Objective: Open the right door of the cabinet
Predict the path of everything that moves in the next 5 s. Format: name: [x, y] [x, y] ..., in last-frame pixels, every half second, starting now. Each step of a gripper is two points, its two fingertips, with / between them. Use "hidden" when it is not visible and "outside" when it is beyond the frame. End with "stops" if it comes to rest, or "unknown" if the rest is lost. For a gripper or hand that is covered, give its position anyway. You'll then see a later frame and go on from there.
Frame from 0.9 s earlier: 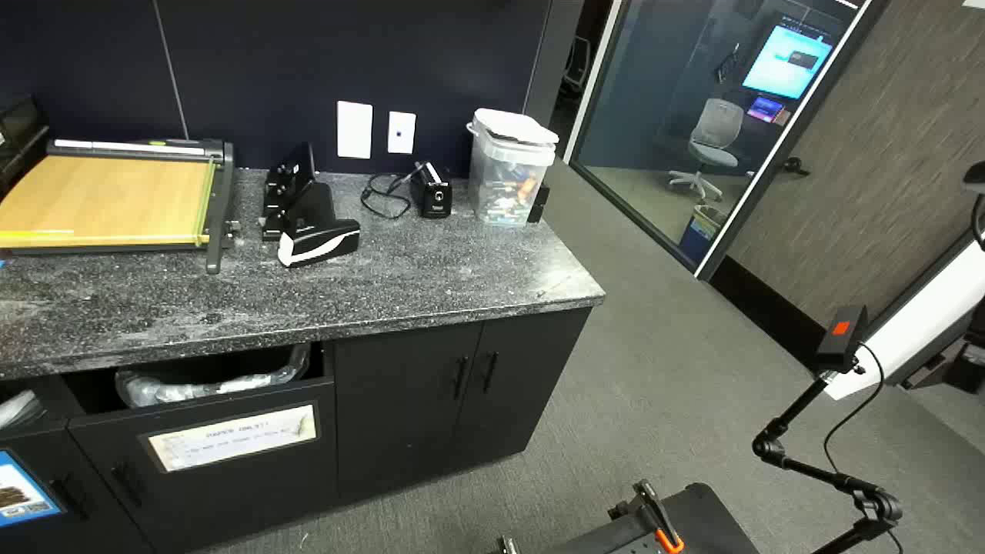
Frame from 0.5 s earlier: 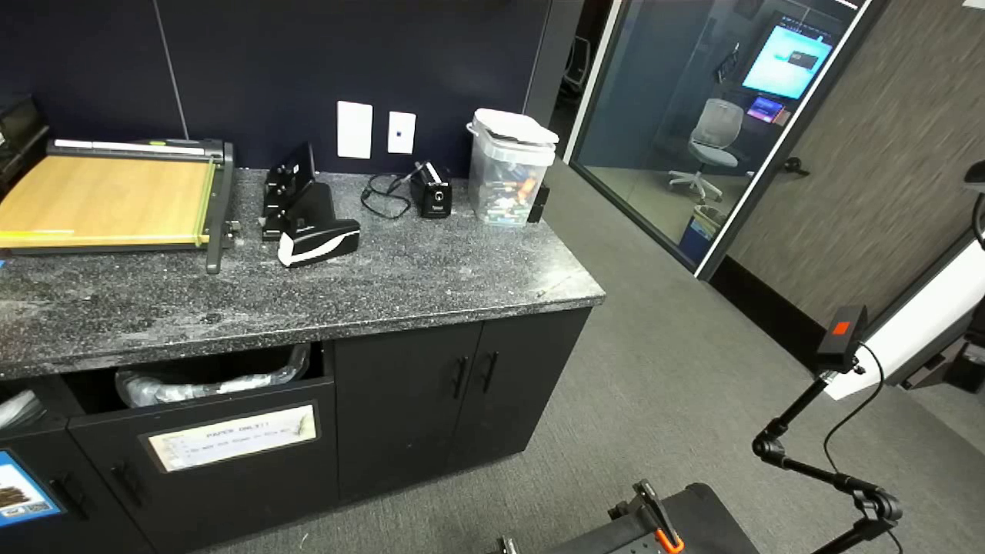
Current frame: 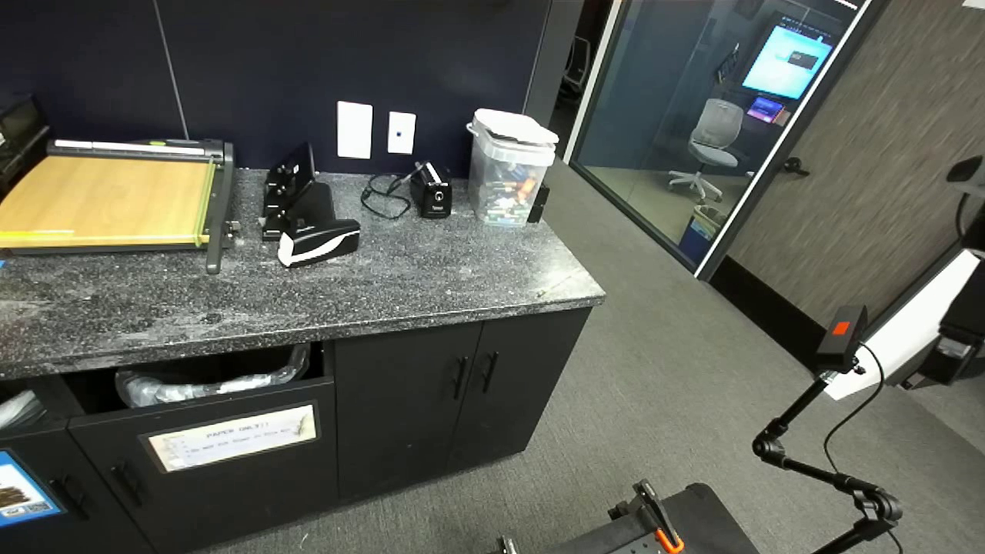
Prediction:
gripper: [953, 372]/[939, 379] [763, 324]/[732, 325] [668, 320]/[635, 322] [601, 348]/[570, 352] [557, 374]/[528, 380] [546, 377]/[519, 384] [524, 382]/[497, 392] [506, 367]/[480, 381] [500, 362]/[484, 371] [489, 368]/[485, 370] [491, 369]/[487, 372]

